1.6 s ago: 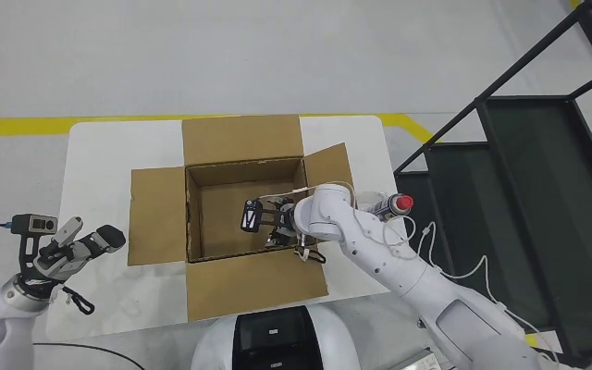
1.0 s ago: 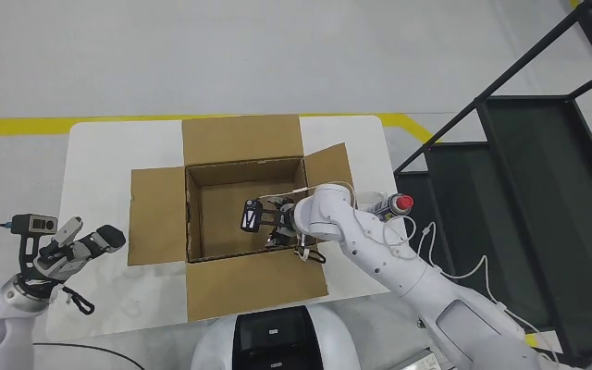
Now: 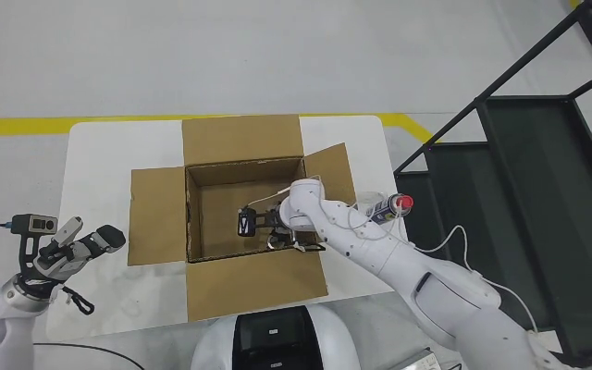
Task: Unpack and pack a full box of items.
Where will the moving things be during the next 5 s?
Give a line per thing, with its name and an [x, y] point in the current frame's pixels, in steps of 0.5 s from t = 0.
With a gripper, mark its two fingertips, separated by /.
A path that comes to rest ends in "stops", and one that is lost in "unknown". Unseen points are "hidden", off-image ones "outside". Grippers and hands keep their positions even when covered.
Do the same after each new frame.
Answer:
small silver pipe fitting: hidden hidden hidden hidden [269, 216] hidden hidden hidden hidden hidden [328, 216]
robot's right gripper: [273, 244]/[274, 208] [275, 231]/[275, 212] [275, 231]/[275, 214] [274, 221]/[274, 219] [265, 201]/[265, 201] [265, 197]/[265, 196] [265, 197]/[265, 196] [265, 197]/[265, 196] [271, 180]/[272, 179] [312, 198]/[312, 197] [326, 209]/[326, 208]

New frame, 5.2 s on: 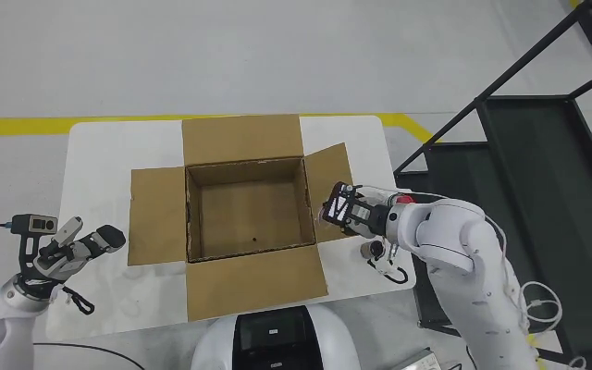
small silver pipe fitting: [328, 216] [338, 224] [369, 265] [386, 291] [387, 290] [385, 286] [383, 281] [382, 274] [380, 267] [386, 263] [384, 263]
robot's right gripper: [326, 209]/[326, 208] [332, 214]/[332, 213] [370, 257]/[370, 256] [391, 284]/[391, 283] [397, 280]/[398, 279] [397, 279]/[397, 278] [390, 277]/[390, 276] [388, 271]/[389, 270] [377, 285]/[393, 256] [388, 295]/[415, 254] [382, 285]/[406, 248]

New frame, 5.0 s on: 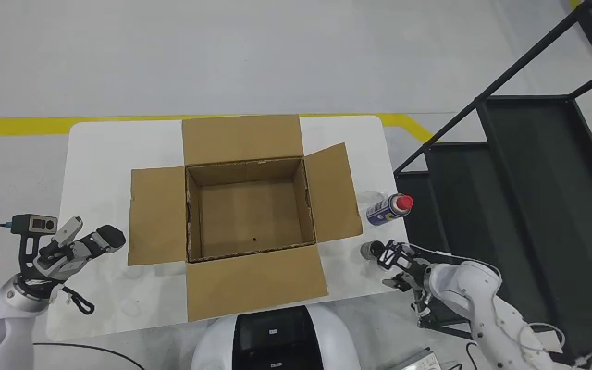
small silver pipe fitting: [384, 263] [384, 263] [384, 263] [383, 256] [383, 250] [382, 243] [361, 224] [322, 214] [286, 206] [282, 196] [279, 188]
robot's right gripper: [382, 285]/[406, 248] [384, 269]/[397, 251] [384, 265]/[396, 251] [386, 257]/[387, 256] [397, 251]/[397, 250] [389, 236]/[389, 235] [369, 212]/[369, 211] [306, 202]/[306, 201] [283, 210]/[287, 201] [282, 242]/[309, 188] [331, 276]/[351, 213]

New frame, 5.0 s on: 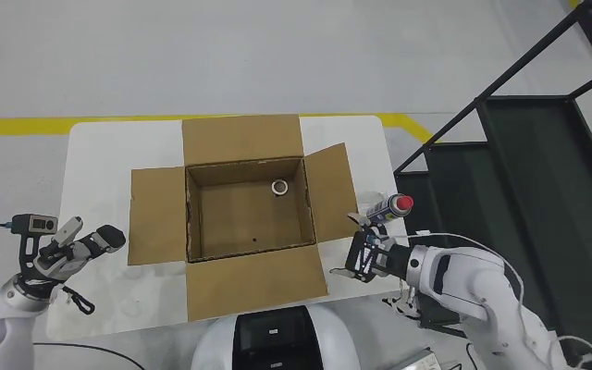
dark metal pipe coupling: hidden [373, 250] [373, 250] [373, 250] [373, 250] [367, 248] [378, 219] [347, 203] [312, 216] [296, 219] [280, 223]
robot's right gripper: [331, 276]/[351, 213] [369, 295]/[392, 242] [369, 283]/[395, 241] [361, 275]/[387, 237] [362, 265]/[380, 237] [363, 257]/[372, 240] [373, 231]/[386, 211] [339, 214]/[353, 190] [307, 227]/[316, 203] [303, 231]/[312, 208] [275, 232]/[280, 211]

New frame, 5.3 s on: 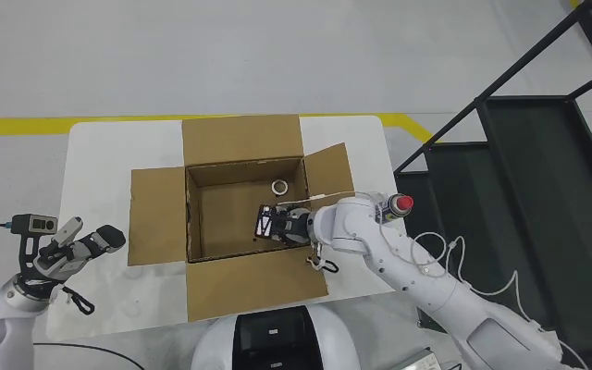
robot's right gripper: [270, 235]/[274, 214] [267, 233]/[270, 213] [266, 234]/[269, 213] [262, 237]/[271, 183] [284, 226]/[305, 166] [334, 213]/[375, 164] [335, 211]/[377, 164] [385, 211]/[431, 180] [391, 229]/[436, 205] [380, 237]/[420, 217] [368, 223]/[406, 205]

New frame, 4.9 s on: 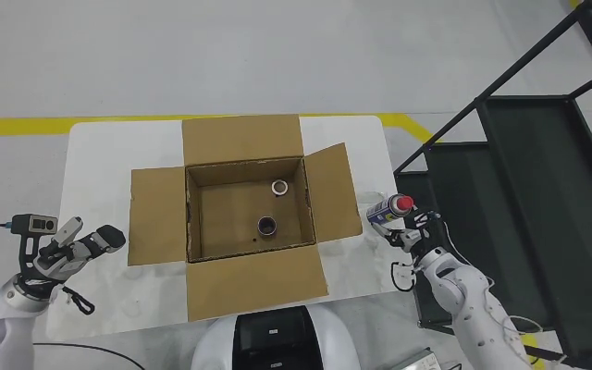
open cardboard box: [249, 211] [249, 211] [249, 211] [249, 211] [249, 211] [249, 211] [249, 211] [249, 211] [247, 216] [242, 228] [242, 228]
dark metal pipe coupling: [266, 227] [266, 227] [266, 227] [266, 227] [266, 227] [266, 227] [266, 227] [266, 227] [266, 230] [265, 239] [265, 239]
blue spray can with red cap: [388, 209] [389, 209] [389, 208] [393, 188] [361, 170] [306, 181] [285, 189] [259, 195] [235, 218] [225, 230] [213, 229]
robot's right gripper: [370, 225]/[409, 207] [367, 217]/[406, 201] [375, 206]/[395, 200] [388, 192]/[411, 180] [348, 169]/[370, 149] [285, 191]/[302, 174] [285, 191]/[302, 173] [244, 193]/[259, 180] [219, 224]/[235, 212] [210, 230]/[227, 217] [196, 225]/[229, 200]

